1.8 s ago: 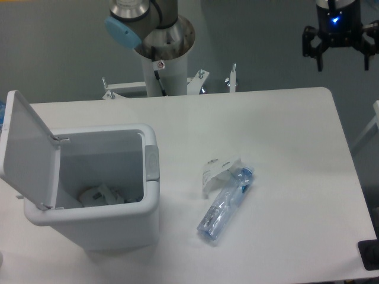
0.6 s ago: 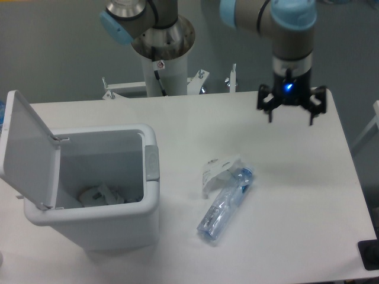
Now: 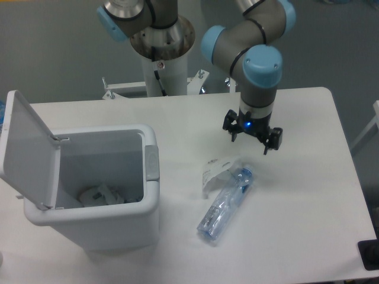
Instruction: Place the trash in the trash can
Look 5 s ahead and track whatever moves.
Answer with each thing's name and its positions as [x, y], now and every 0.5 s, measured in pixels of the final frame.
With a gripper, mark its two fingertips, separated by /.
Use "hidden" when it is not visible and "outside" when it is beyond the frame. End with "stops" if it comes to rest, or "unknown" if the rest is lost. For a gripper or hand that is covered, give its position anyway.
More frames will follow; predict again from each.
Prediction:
white crumpled wrapper: [219, 174] [219, 174] [220, 173] [221, 173] [215, 169] [212, 169] [188, 160] [118, 146] [113, 169] [116, 187] [117, 187]
gripper: [264, 151]/[235, 139] [250, 167]/[222, 153] [231, 164]/[231, 164] [230, 161]/[230, 161] [221, 146]/[221, 146] [214, 145]/[214, 145] [216, 128]/[216, 128] [124, 120]/[124, 120] [127, 125]/[81, 106] [203, 132]/[157, 122] [271, 157]/[233, 151]

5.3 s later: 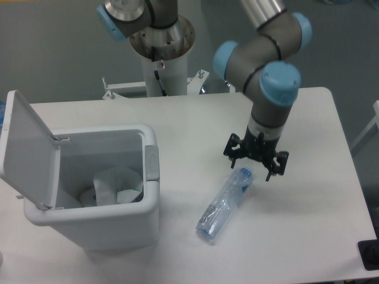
white crumpled wrapper: [117, 187] [117, 187] [117, 187] [117, 187] [117, 187] [117, 187] [117, 187] [117, 187] [117, 187] [114, 190] [110, 193]
clear plastic bottle: [224, 204] [224, 204] [224, 204] [226, 207] [234, 210] [234, 209] [215, 200] [197, 190] [86, 177] [94, 177] [127, 180]
gripper: [266, 177]/[235, 165] [258, 190]/[229, 176] [249, 195]/[222, 180] [246, 195]/[227, 185] [248, 195]/[230, 186] [276, 201]/[251, 194] [301, 189]/[269, 186] [225, 177]/[191, 171] [113, 167]/[81, 154] [107, 172]/[66, 152] [112, 165]/[68, 145]

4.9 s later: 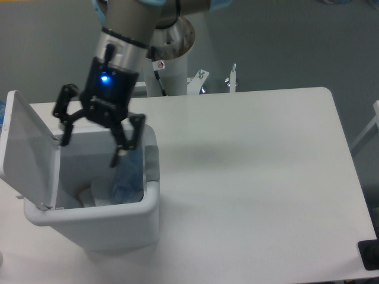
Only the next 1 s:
clear plastic bottle: [127, 177] [126, 197] [126, 197]
gripper: [109, 164]/[65, 145] [291, 118]/[242, 121] [315, 78]/[272, 84]

